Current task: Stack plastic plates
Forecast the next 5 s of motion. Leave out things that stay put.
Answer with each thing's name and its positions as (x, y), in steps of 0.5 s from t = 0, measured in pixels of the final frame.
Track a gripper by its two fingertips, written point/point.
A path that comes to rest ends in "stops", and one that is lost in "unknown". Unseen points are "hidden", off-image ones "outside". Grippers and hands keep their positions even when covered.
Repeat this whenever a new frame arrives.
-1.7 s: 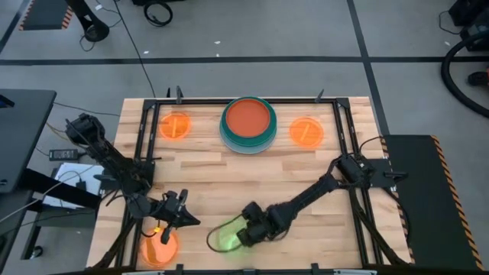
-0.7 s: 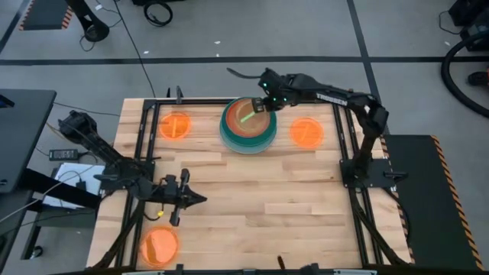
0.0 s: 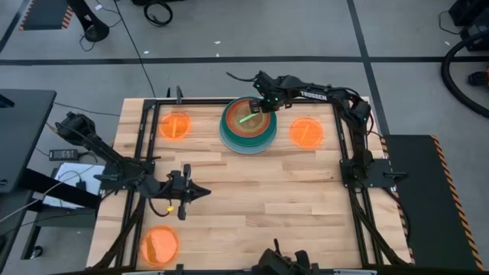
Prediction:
translucent orange plastic plate: (306, 133) (306, 133) (306, 133) (307, 132) (309, 131) (311, 130) (300, 127) (268, 121) (250, 118) stops
robot's left gripper: (211, 192)/(211, 192) (211, 192)/(211, 192) (211, 192)/(211, 192) (215, 178)/(215, 178) stops
robot's right gripper: (264, 111)/(265, 111) (266, 111)/(272, 109) (295, 141)/(301, 135) (298, 147)/(302, 141) (302, 146)/(305, 141) (307, 142)/(308, 140) (304, 139)/(304, 139) (266, 139)/(266, 139) (256, 129)/(256, 129) stops

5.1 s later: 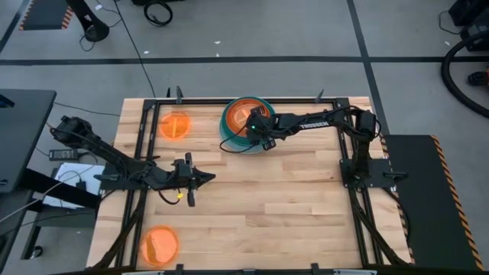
translucent orange plastic plate: (175, 126) (175, 126) (175, 126) (175, 126) (176, 126) (176, 126) (179, 125) (200, 123) (222, 120) (239, 116) (246, 115)
robot's left gripper: (215, 176)/(216, 176) (216, 171)/(216, 171) (208, 151)/(210, 153) (192, 132)/(196, 135) (190, 127)/(194, 129) (190, 128)/(194, 129) (185, 126)/(189, 128) (194, 126)/(194, 126) (228, 131)/(228, 131) (249, 125)/(249, 125) (255, 125)/(255, 125)
robot's right gripper: (257, 127)/(256, 125) (252, 128)/(250, 123) (249, 144)/(249, 137) (251, 182)/(250, 175) (252, 186)/(251, 179) (249, 182)/(249, 175) (249, 183)/(249, 176) (250, 185)/(249, 178) (254, 197)/(253, 190) (268, 226)/(266, 218) (274, 233)/(272, 226)

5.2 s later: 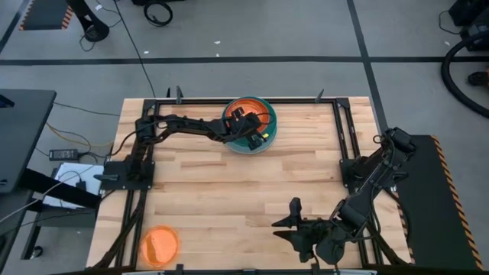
robot's left gripper: (255, 126)/(255, 126) (259, 126)/(259, 126) (259, 124)/(259, 125) (251, 123)/(254, 128) (210, 183)/(213, 189) (200, 253)/(204, 259) outside (180, 257)/(183, 260) (173, 250)/(180, 254) (172, 249)/(178, 253) (174, 249)/(176, 250)
robot's right gripper: (274, 233)/(272, 225) (273, 233)/(272, 225) (273, 233)/(272, 225) (273, 232)/(272, 225) (271, 232)/(269, 225) (246, 213)/(245, 206) (245, 207)/(243, 199) (252, 221)/(250, 212) stops

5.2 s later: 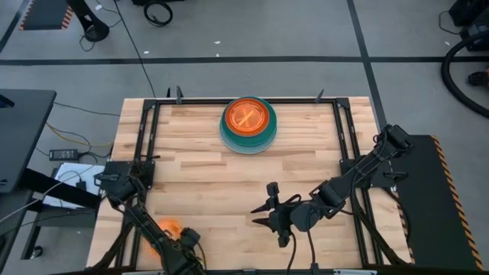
translucent orange plastic plate: (166, 238) (219, 212) (226, 211) (231, 210) (232, 210) (235, 208) (248, 165) (249, 125) (247, 116) stops
robot's left gripper: (179, 249)/(179, 249) (214, 229)/(214, 230) (224, 226)/(224, 226) (225, 228)/(225, 228) (226, 228)/(226, 228) (225, 222)/(224, 229) (204, 212)/(206, 223) (213, 216)/(215, 225) (222, 217)/(222, 226) (213, 201)/(214, 211) (223, 193)/(222, 202)
robot's right gripper: (252, 221)/(250, 212) (262, 232)/(258, 225) (256, 227)/(253, 221) (248, 219)/(245, 213) (247, 216)/(246, 214) (248, 216)/(248, 216) (263, 172)/(262, 172) (258, 130)/(258, 130) (256, 125)/(256, 125) (254, 124)/(253, 122) (253, 126)/(251, 121)

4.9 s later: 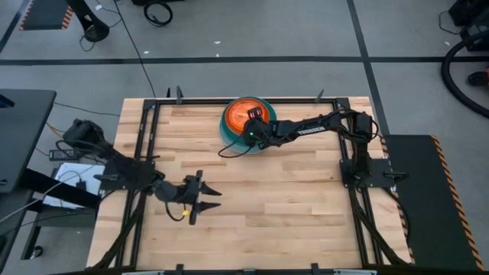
robot's left gripper: (221, 195)/(221, 204) (222, 184)/(220, 193) (214, 176)/(212, 185) (211, 174)/(208, 183) (211, 171)/(209, 180) (200, 152)/(199, 161) (194, 148)/(193, 157) (196, 152)/(195, 160) (192, 157)/(190, 165) (190, 161)/(188, 169) (189, 160)/(187, 169)
robot's right gripper: (253, 125)/(252, 121) (252, 126)/(250, 120) (252, 126)/(251, 118) (256, 133)/(257, 124) (268, 178)/(268, 173) (274, 169)/(273, 163) (275, 163)/(275, 161) (283, 156)/(283, 155) (297, 148)/(297, 147) (304, 163)/(304, 163) (303, 157)/(303, 157)

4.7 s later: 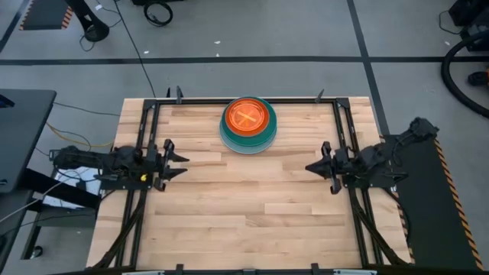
robot's right gripper: (305, 168)/(305, 167) (304, 144)/(304, 144) (308, 145)/(308, 145) (304, 160)/(304, 160) (305, 168)/(305, 168) (303, 155)/(303, 155) stops

